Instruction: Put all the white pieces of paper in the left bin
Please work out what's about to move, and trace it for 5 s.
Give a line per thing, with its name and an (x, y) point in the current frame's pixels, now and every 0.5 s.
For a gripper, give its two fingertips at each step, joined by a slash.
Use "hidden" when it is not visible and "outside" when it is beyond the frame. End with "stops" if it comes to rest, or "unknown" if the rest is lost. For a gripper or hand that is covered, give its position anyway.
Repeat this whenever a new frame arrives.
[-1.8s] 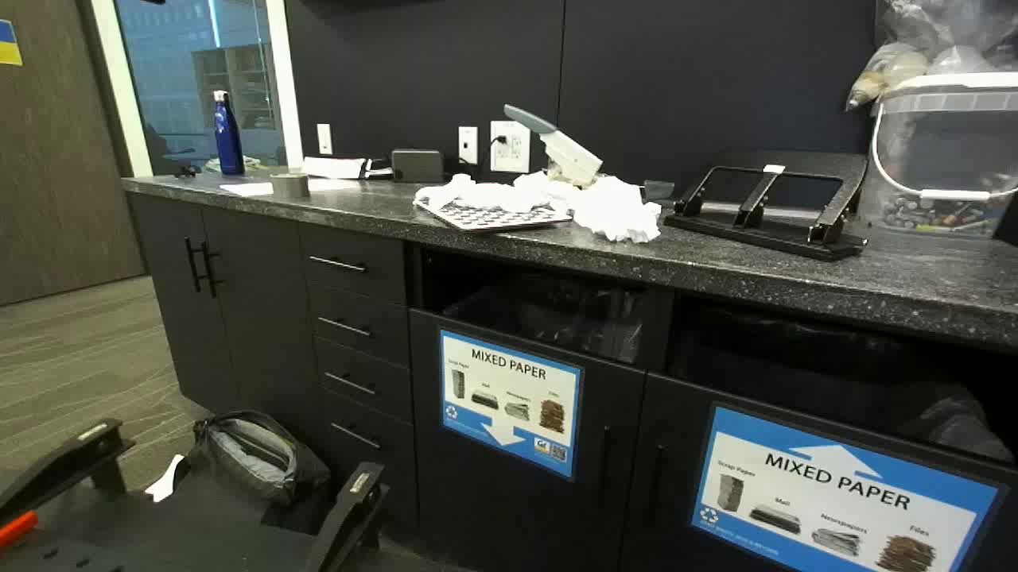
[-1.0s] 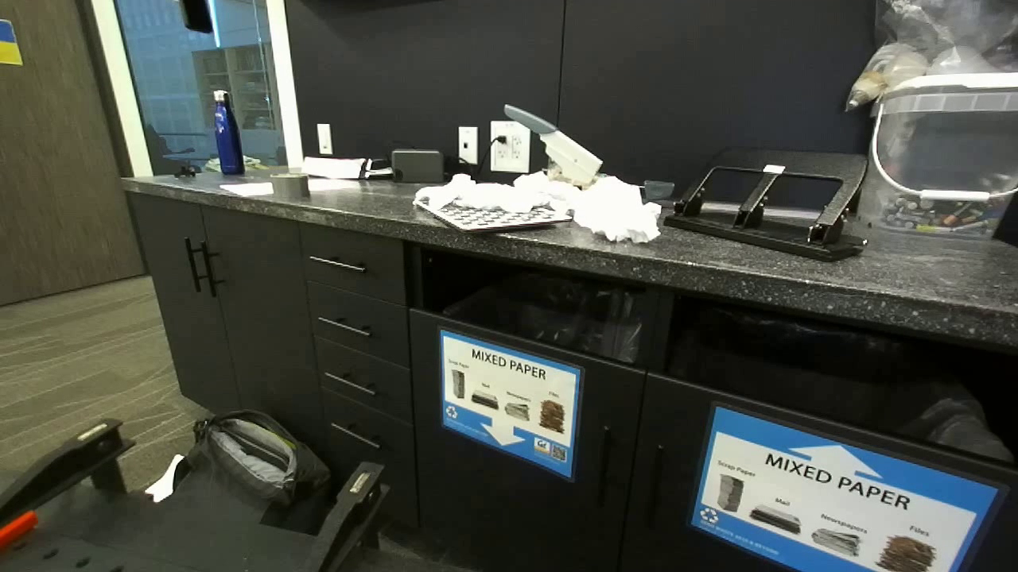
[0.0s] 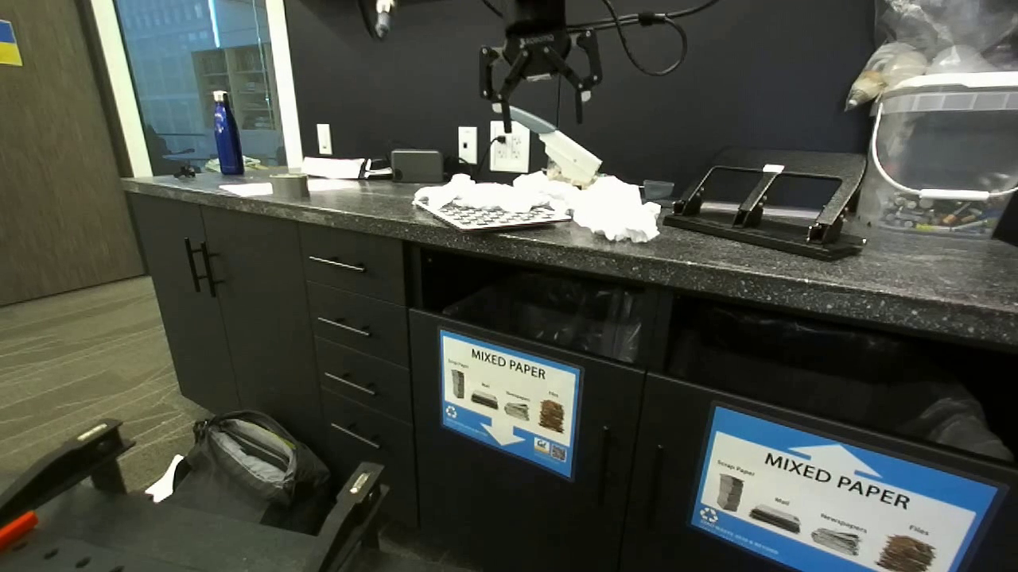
crumpled white paper ball: (616, 210) (616, 210) (616, 210) (616, 210) (616, 210) (618, 211) (619, 211) (610, 210) (590, 205) (545, 212) (520, 237)
gripper: (581, 125)/(516, 134) (610, 194)/(553, 200) (624, 185)/(571, 193) (626, 180)/(572, 187) (650, 193)/(595, 200) (653, 213)/(599, 213) (642, 232)/(604, 231) (610, 232)/(601, 231) (590, 232)/(581, 231) (551, 240)/(542, 239) (499, 264)/(490, 264)

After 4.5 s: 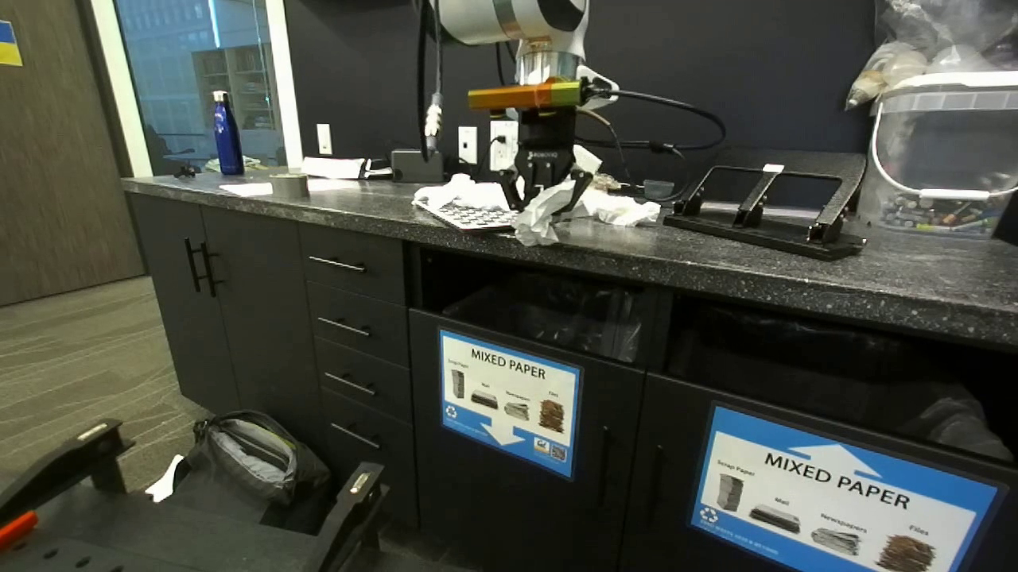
crumpled white paper ball: (542, 213) (518, 239) (494, 265) (482, 292) (486, 326) (507, 315) (524, 315) (539, 316) (544, 319) hidden hidden
gripper: (547, 241)/(538, 241) (496, 267)/(488, 267) (450, 318)/(442, 317) (488, 310)/(482, 308) (479, 359)/(474, 357) (504, 326)/(499, 324) (534, 307)/(529, 306) (549, 310)/(544, 308) (565, 316)/(537, 306) (559, 322)/(518, 309) (533, 313)/(488, 301)

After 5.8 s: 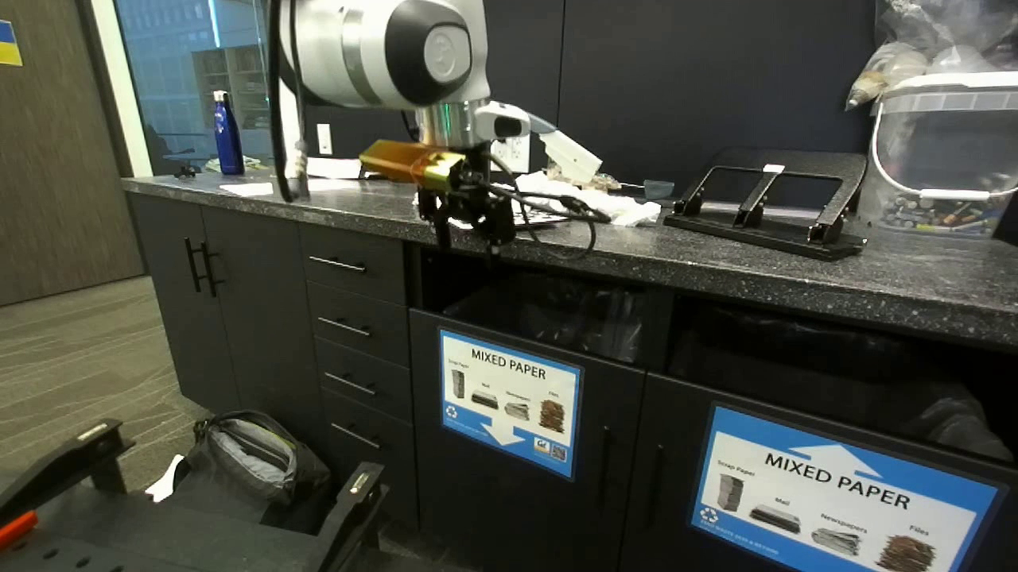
long crumpled white paper: (604, 205) (604, 205) (604, 205) (604, 205) (604, 205) (604, 205) (603, 205) (600, 202) (604, 191) (607, 165) (594, 161)
gripper: (492, 266)/(446, 251) (518, 145)/(486, 130) (586, 119)/(565, 108) (605, 163)/(591, 154) (624, 188)/(614, 175) (625, 212)/(615, 199) (625, 221)/(620, 214) (617, 223)/(615, 222) (638, 203)/(634, 203) (635, 170)/(629, 170) (610, 158)/(603, 158)

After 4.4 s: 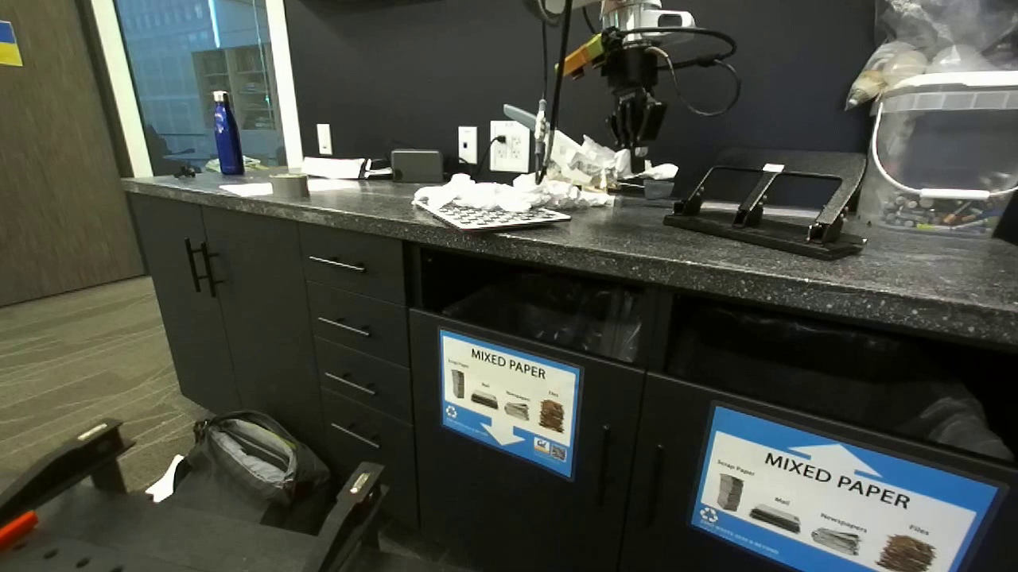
long crumpled white paper: (609, 165) (597, 162) (584, 159) (571, 157) (545, 180) (520, 204) (462, 229) (355, 257) (269, 316) (305, 326) (385, 318)
gripper: (641, 172)/(636, 172) (613, 162)/(606, 163) (596, 124)/(587, 125) (606, 170)/(596, 171) (618, 211)/(604, 212) (594, 243)/(581, 242) (513, 247)/(502, 244) (416, 288)/(405, 286) (318, 344)/(308, 343) (346, 326)/(338, 325) (419, 319)/(413, 317)

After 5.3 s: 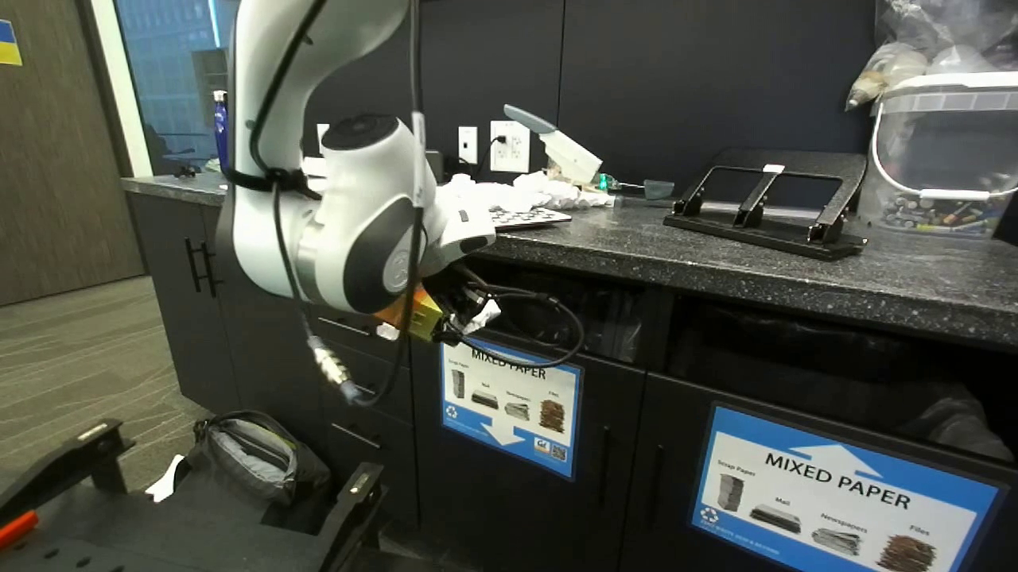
long crumpled white paper: (436, 319) (478, 298) (507, 301) (527, 304) hidden hidden hidden hidden hidden hidden hidden
gripper: (462, 318)/(456, 315) (505, 292)/(499, 289) (526, 288)/(521, 285) (541, 295)/(518, 282) (543, 307)/(506, 288) (506, 303)/(466, 288) (472, 303)/(429, 285) (476, 246)/(431, 236) (466, 146)/(431, 139) (515, 169)/(487, 164) (528, 191)/(503, 188)

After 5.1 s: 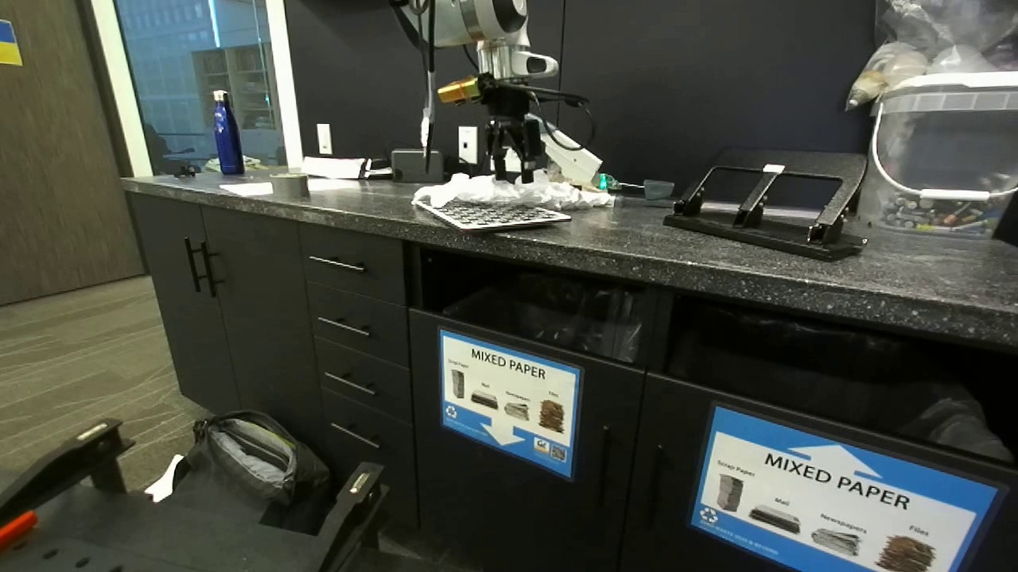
wide crumpled white paper: (495, 191) (495, 194) (495, 194) (494, 194) (493, 194) (488, 183) (473, 159) (437, 134) (390, 113) (396, 181) (396, 253)
gripper: (529, 182)/(504, 179) (530, 156)/(504, 156) (525, 188)/(501, 186) (528, 197)/(505, 192) (519, 207)/(508, 204) (506, 202)/(500, 201) (495, 169)/(488, 168) (463, 139)/(454, 140) (424, 123)/(410, 124) (432, 198)/(420, 197) (428, 267)/(418, 266)

